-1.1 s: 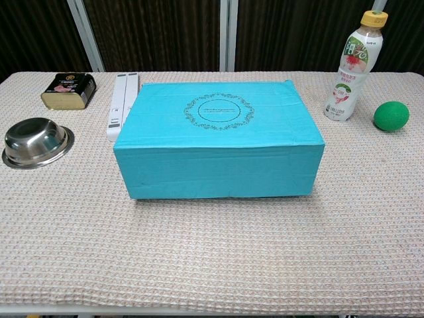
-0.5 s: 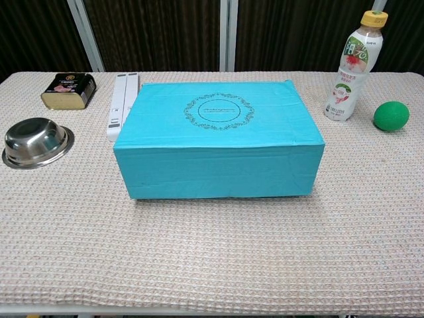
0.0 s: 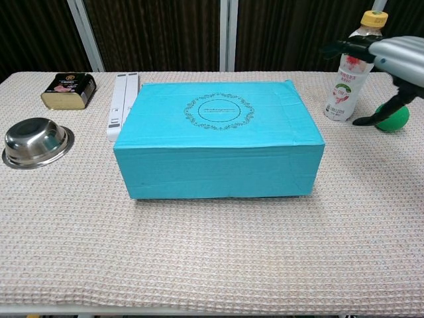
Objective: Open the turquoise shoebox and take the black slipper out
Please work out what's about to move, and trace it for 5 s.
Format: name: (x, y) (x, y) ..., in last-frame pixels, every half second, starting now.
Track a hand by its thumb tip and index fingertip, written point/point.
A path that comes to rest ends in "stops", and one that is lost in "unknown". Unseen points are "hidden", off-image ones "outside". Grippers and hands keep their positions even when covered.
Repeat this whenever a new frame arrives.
turquoise shoebox: (219, 138) (219, 138) (203, 139) (206, 113) (205, 100) (208, 100) (210, 108) (213, 124) stops
black slipper: hidden hidden hidden (194, 131) (201, 124) (202, 125) (202, 123) (201, 123) (201, 123) (201, 103) (201, 55)
five-fingered robot hand: (353, 123)/(321, 52) (314, 131)/(265, 66) (307, 125)/(266, 81) (296, 90)/(279, 69) (268, 46)/(281, 64) (266, 27)/(287, 50) outside outside (234, 133)/(185, 82) (229, 122)/(187, 85) (231, 70)/(195, 28)

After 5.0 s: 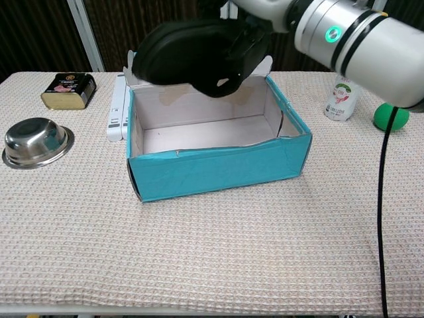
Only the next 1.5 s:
black slipper: (201, 55) (353, 48) (383, 138) (351, 166)
five-fingered robot hand: (231, 70)/(195, 28) (388, 58)/(346, 17) (389, 149)/(350, 123) outside

